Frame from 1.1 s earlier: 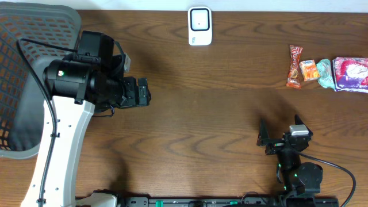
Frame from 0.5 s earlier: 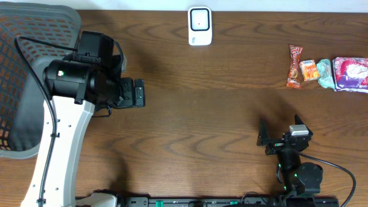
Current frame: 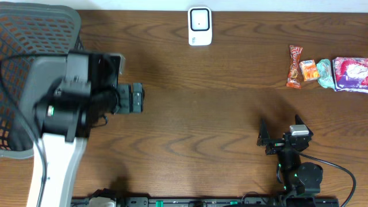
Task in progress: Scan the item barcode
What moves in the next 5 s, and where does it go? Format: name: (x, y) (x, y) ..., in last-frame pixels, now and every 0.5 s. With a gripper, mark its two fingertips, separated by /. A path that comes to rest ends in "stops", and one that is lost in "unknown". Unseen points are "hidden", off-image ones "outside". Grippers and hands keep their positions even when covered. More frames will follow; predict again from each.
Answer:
robot's left gripper: (111, 92)/(143, 94) (117, 97)/(149, 110) (114, 107)/(145, 119) (106, 108)/(139, 118) (103, 112)/(134, 117) (98, 118)/(128, 118) stops

